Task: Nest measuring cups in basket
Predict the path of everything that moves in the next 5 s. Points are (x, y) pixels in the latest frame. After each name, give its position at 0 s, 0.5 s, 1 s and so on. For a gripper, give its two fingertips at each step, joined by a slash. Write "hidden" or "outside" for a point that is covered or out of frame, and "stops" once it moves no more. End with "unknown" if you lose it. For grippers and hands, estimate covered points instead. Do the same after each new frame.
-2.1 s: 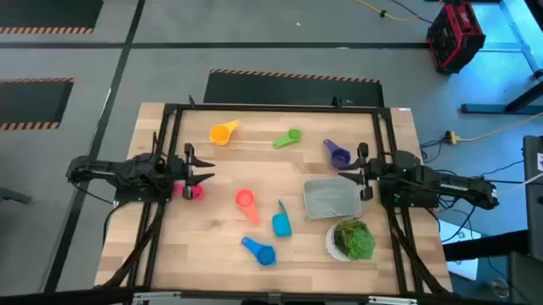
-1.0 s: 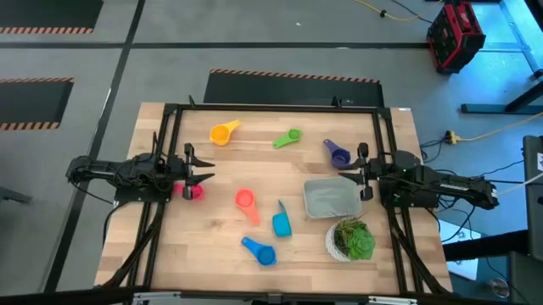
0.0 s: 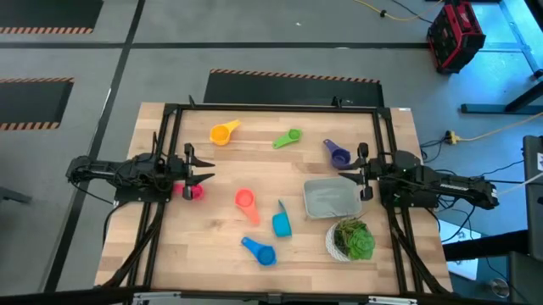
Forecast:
robot's right gripper: (338, 173)/(338, 169) (338, 173)/(338, 169) (340, 175)/(339, 163) (348, 166)/(347, 152) (325, 162)/(323, 148) (293, 181)/(289, 168) (286, 204)/(279, 192) (289, 215)/(280, 205) (289, 215)/(280, 207) (286, 217)/(278, 209) (284, 216)/(279, 210)

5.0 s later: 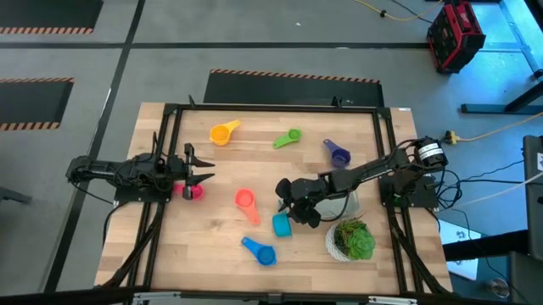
teal measuring cup: (282, 221) (282, 221) (281, 221) (280, 221) (279, 221) (279, 221) (279, 219) (277, 218) (278, 215) (281, 208) (280, 188)
robot's right gripper: (284, 216)/(279, 210) (284, 215)/(280, 211) (283, 215)/(280, 212) (283, 214)/(281, 212) (282, 213)/(281, 213) (282, 213)/(282, 213) (281, 211)/(281, 211) (278, 210)/(278, 210) (281, 208)/(281, 208) (282, 197)/(282, 197) (285, 179)/(285, 179)

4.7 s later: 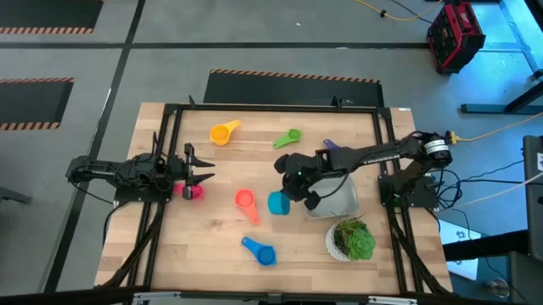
teal measuring cup: (279, 200) (281, 180) stops
robot's right gripper: (282, 191)/(282, 191) (285, 169)/(285, 169) (288, 153)/(288, 153) (284, 161)/(284, 161) (284, 167)/(284, 167) (283, 167)/(283, 167) (283, 168)/(283, 168) (283, 169)/(282, 167) (281, 167)/(281, 165) (281, 160)/(280, 157) (301, 161)/(299, 158)

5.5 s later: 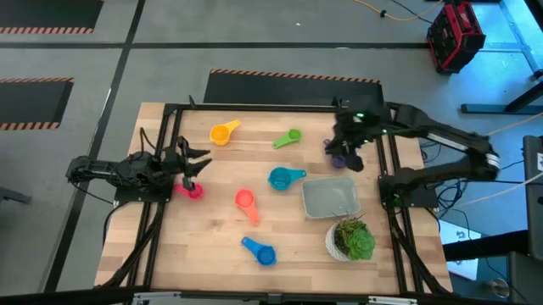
yellow measuring cup: (223, 133) (223, 133) (223, 133) (223, 133) (223, 133) (223, 133) (223, 133) (224, 132) (225, 130) (242, 141) (263, 155)
robot's left gripper: (211, 152)/(212, 159) (209, 133)/(212, 140) (219, 118)/(224, 121) (228, 124)/(233, 127) (228, 130)/(233, 133) (227, 135)/(232, 138) (227, 137)/(232, 139) (229, 137)/(229, 138) (231, 136)/(231, 136) (249, 144)/(249, 144) (271, 162)/(271, 162)
robot's right gripper: (327, 152)/(327, 149) (335, 145)/(335, 141) stops

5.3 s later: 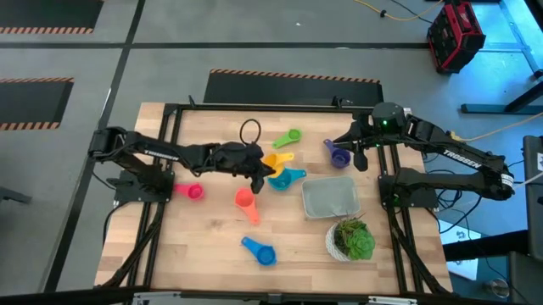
yellow measuring cup: (275, 164) (281, 170) (281, 171) (280, 171) (279, 174) (279, 175) stops
robot's left gripper: (276, 171)/(276, 171) (282, 178)/(282, 178) (282, 178)/(282, 178) (281, 178)/(281, 178) (281, 181)/(281, 181) (281, 180)/(282, 182) (280, 178)/(282, 183) (290, 174)/(291, 179) (285, 164)/(286, 170) (259, 150)/(261, 157) (249, 159)/(250, 165)
robot's right gripper: (334, 145)/(334, 142) (334, 145)/(334, 142) (334, 145)/(334, 142) (334, 145)/(334, 142) (334, 145)/(334, 142) (334, 145)/(334, 142) (334, 145)/(334, 142) (334, 145)/(334, 142) (334, 145)/(334, 142) (333, 145)/(333, 142) (332, 133)/(334, 130)

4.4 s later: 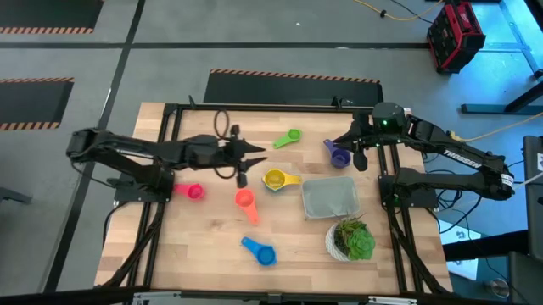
purple measuring cup: (339, 155) (339, 155) (339, 155) (339, 155) (339, 155) (339, 155) (339, 155) (338, 155) (335, 151) (323, 132) (307, 106)
robot's left gripper: (265, 150)/(266, 157) (249, 158)/(250, 164) (249, 158)/(250, 164) (249, 159)/(250, 164) (249, 159)/(250, 164) (249, 159)/(250, 164) (249, 159)/(250, 164) (249, 159)/(250, 164) (249, 159)/(250, 164) (249, 158)/(250, 164) (247, 145)/(249, 150)
robot's right gripper: (334, 145)/(334, 142) (333, 133)/(334, 131) (336, 134)/(337, 131) (343, 143)/(345, 141) (343, 146)/(344, 144) (343, 149)/(344, 147) (343, 152)/(344, 150) (343, 153)/(343, 152) (341, 151)/(341, 151) (328, 129)/(329, 129) (311, 104)/(311, 104)

